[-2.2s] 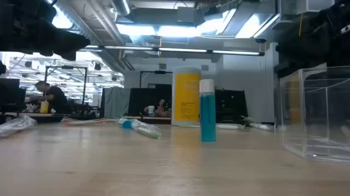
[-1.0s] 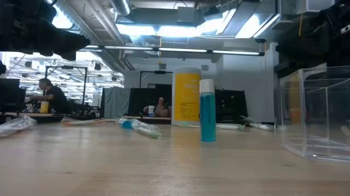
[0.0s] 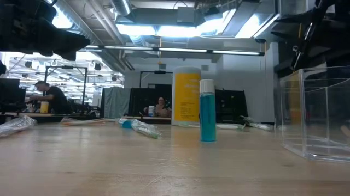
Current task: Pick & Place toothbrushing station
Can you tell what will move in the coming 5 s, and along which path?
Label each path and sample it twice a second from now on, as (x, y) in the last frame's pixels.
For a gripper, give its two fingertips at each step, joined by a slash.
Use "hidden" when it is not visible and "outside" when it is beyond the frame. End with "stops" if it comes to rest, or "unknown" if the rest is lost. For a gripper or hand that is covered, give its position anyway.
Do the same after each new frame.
left gripper: (90, 41)/(87, 44) (86, 8)/(83, 12) outside outside outside outside outside (147, 44)/(149, 42) (103, 48)/(107, 47) (79, 32)/(83, 30) (69, 22)/(73, 20)
right gripper: (271, 32)/(275, 21) (296, 1)/(304, 1) outside outside outside outside outside outside outside outside (190, 20)/(193, 21)

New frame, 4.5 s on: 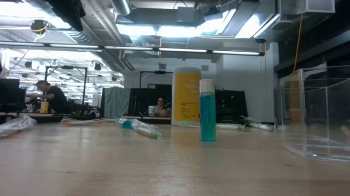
left gripper: (79, 32)/(83, 30) (69, 22)/(73, 20) (58, 13)/(62, 11) (50, 4)/(55, 3) (54, 5)/(58, 3) (58, 7)/(61, 6) (60, 9)/(64, 8) stops
right gripper: outside (190, 20)/(193, 21) (195, 41)/(199, 42) (194, 58)/(198, 59) (197, 51)/(201, 52) (206, 49)/(209, 49) (205, 55)/(208, 56) (202, 68)/(206, 69) (199, 80)/(204, 80) (199, 86)/(206, 82) (198, 87)/(208, 80)

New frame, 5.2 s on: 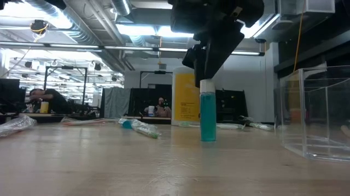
small blue mouthwash bottle with white cap: (208, 111) (208, 111) (208, 111) (242, 35) (300, 38) (323, 73) (322, 91) (323, 101) (324, 106) (322, 107) (319, 107)
left gripper: (62, 10)/(66, 8) (60, 10)/(64, 8) (60, 10)/(64, 8) (66, 6)/(70, 4) outside outside (92, 5)/(96, 4) stops
right gripper: (197, 87)/(208, 80) (200, 91)/(213, 83) (199, 89)/(209, 85) (234, 14)/(244, 10) (291, 14)/(309, 8) (312, 47)/(332, 42) (313, 63)/(331, 59) (314, 73)/(331, 69) (315, 77)/(332, 75) (309, 75)/(336, 71) (301, 70)/(321, 59)

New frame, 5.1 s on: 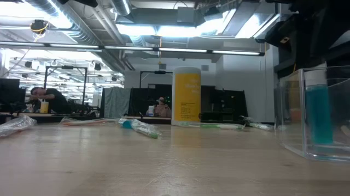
small blue mouthwash bottle with white cap: (125, 124) (125, 124) (125, 124) (125, 124) (125, 124) (126, 124) (127, 124) (132, 112) (140, 75) (145, 23) hidden
left gripper: (94, 8)/(97, 6) outside (112, 49)/(119, 46) (113, 80)/(120, 78) (114, 106)/(124, 106) (117, 121)/(130, 119) (119, 127)/(133, 124) (124, 115)/(138, 114) (130, 77)/(145, 77) (133, 23)/(148, 22) outside
right gripper: (299, 69)/(317, 56) (259, 36)/(270, 34) outside outside outside outside outside outside outside outside outside

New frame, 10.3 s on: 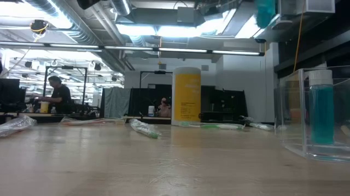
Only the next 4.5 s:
small blue mouthwash bottle with white cap: (322, 107) (322, 107) (321, 108) (327, 107) (342, 102) (342, 102) (342, 102) (342, 102) (342, 102) hidden
small blue mouthwash bottle with white cap: (265, 3) (278, 16) (291, 37) (291, 46) (307, 41) (308, 41) (308, 40) (309, 40) (307, 40) hidden
clear plastic organizer: (322, 114) (322, 114) (324, 114) (331, 114) (340, 114) (340, 114) (340, 114) (340, 114) (340, 114) (345, 117)
left gripper: outside (110, 5)/(114, 3) (112, 9)/(116, 6) (111, 8)/(115, 6) (110, 8)/(115, 6) (110, 8)/(115, 6) (110, 9)/(115, 6) (110, 9)/(115, 7) (109, 11)/(113, 9) (108, 13)/(112, 10)
right gripper: outside outside (279, 13)/(295, 11) (282, 22)/(297, 21) (297, 19)/(312, 15) (300, 18)/(312, 15) (302, 18)/(313, 16) (304, 18)/(313, 16) (301, 16)/(312, 14) outside

